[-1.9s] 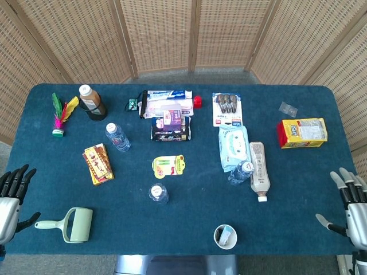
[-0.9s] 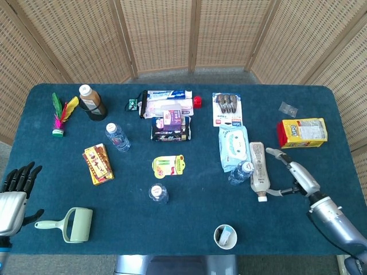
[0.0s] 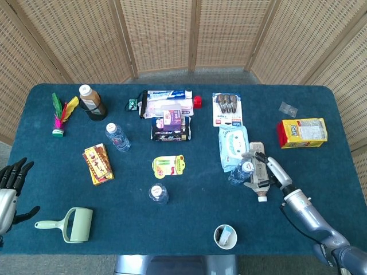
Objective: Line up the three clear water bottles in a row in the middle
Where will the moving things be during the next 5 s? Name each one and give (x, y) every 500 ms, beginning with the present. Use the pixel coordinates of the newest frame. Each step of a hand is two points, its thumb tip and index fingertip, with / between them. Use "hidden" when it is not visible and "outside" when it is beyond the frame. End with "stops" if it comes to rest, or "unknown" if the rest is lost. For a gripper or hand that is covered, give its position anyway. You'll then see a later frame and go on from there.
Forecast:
clear water bottle: (241, 173) (237, 176) (235, 182) (216, 195) (197, 196) (188, 193) (189, 192) (188, 193) (193, 194) stops
left robot hand: (39, 207)/(33, 163) (37, 208)/(31, 163) (40, 209)/(33, 164) (41, 210)/(36, 165) (42, 211)/(39, 166) (43, 212)/(41, 166) (43, 212)/(41, 167) (44, 213)/(42, 167) (43, 213)/(41, 167) (40, 207)/(35, 162) (42, 189)/(33, 144)
right robot hand: (244, 183)/(243, 156) (240, 182)/(243, 163) (236, 191)/(238, 170) (218, 204)/(216, 185) (200, 205)/(196, 186) (192, 202)/(188, 183) (193, 201)/(189, 182) (193, 201)/(187, 182) (206, 205)/(196, 181) (238, 210)/(228, 181) (276, 212)/(271, 181)

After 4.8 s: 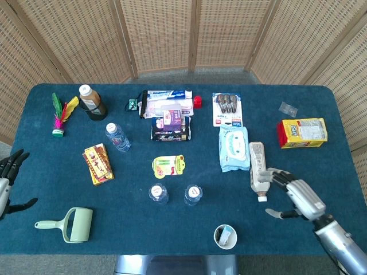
clear water bottle: (118, 137) (118, 137) (118, 137) (118, 137) (118, 137) (119, 135) (117, 132) (127, 150) (130, 173) (127, 186) (127, 191)
left robot hand: (37, 199)/(29, 154) (50, 173)/(39, 131) (77, 158)/(68, 118) (99, 152)/(94, 115) (111, 152)/(109, 115) (120, 146)/(123, 124) (120, 142)/(122, 123) (127, 161)/(134, 142) (129, 183)/(139, 166) (125, 195)/(136, 179) (124, 201)/(136, 185)
right robot hand: (266, 210)/(259, 179) (291, 215)/(290, 183) (300, 218)/(299, 186) (297, 218)/(297, 186) (296, 215)/(296, 184) (294, 215)/(293, 184) (292, 215)/(291, 184) (290, 214)/(289, 183) (292, 210)/(292, 180) (298, 205)/(299, 175) (298, 204)/(300, 175)

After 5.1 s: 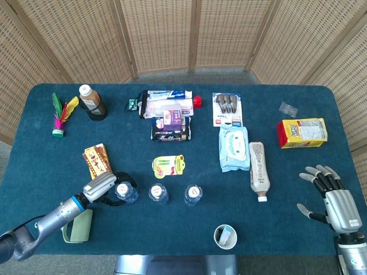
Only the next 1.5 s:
left robot hand: (124, 202)/(136, 186) (124, 202)/(137, 181) (117, 201)/(132, 169) (107, 198)/(122, 162)

